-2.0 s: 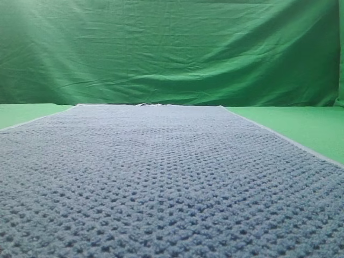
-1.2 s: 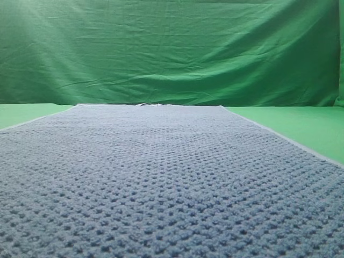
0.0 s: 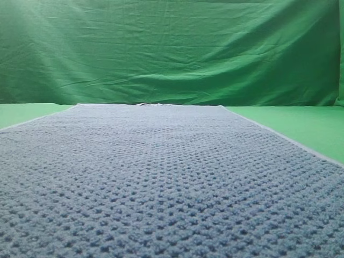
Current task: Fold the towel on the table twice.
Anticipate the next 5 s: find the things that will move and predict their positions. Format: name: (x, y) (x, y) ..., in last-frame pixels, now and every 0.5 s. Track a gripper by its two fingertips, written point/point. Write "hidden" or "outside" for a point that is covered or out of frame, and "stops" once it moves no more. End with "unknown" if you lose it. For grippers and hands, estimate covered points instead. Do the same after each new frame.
left gripper: outside outside outside outside outside outside (3, 88)/(15, 86) (1, 101)/(34, 100) (0, 124)/(38, 123) (0, 129)/(35, 130) (7, 119)/(29, 120)
right gripper: outside outside outside outside outside outside (274, 78)/(286, 80) (236, 95)/(278, 97) (227, 118)/(275, 120) (233, 127)/(269, 127) (240, 118)/(258, 118)

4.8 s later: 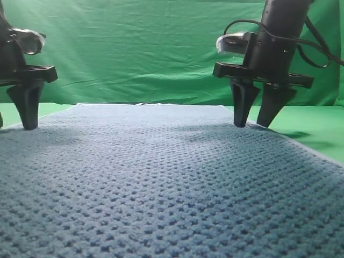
blue knitted towel: (164, 177) (163, 173) (150, 109) (146, 65) (149, 58) (152, 57) (152, 56) (160, 56) (164, 62) (167, 67) (170, 75)
left gripper: (0, 128)/(30, 129) (16, 105)/(28, 105) outside outside outside outside outside outside outside outside outside
right gripper: (239, 127)/(262, 127) (241, 105)/(252, 105) outside outside outside outside outside outside outside outside outside

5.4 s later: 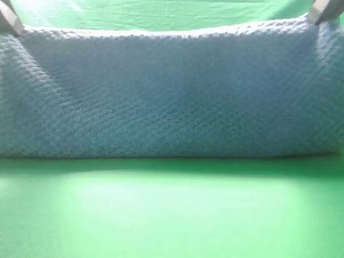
blue knitted towel: (172, 92) (171, 108) (172, 111) (173, 119) (173, 125) stops
left gripper: (16, 36)/(22, 33) (48, 63)/(54, 60) (50, 78)/(58, 76) (42, 79)/(63, 78) (32, 68)/(75, 64) outside outside outside outside outside outside
right gripper: (311, 21)/(317, 25) (275, 55)/(281, 58) (272, 70)/(278, 72) (263, 71)/(284, 73) (252, 59)/(300, 60) outside outside outside outside outside outside

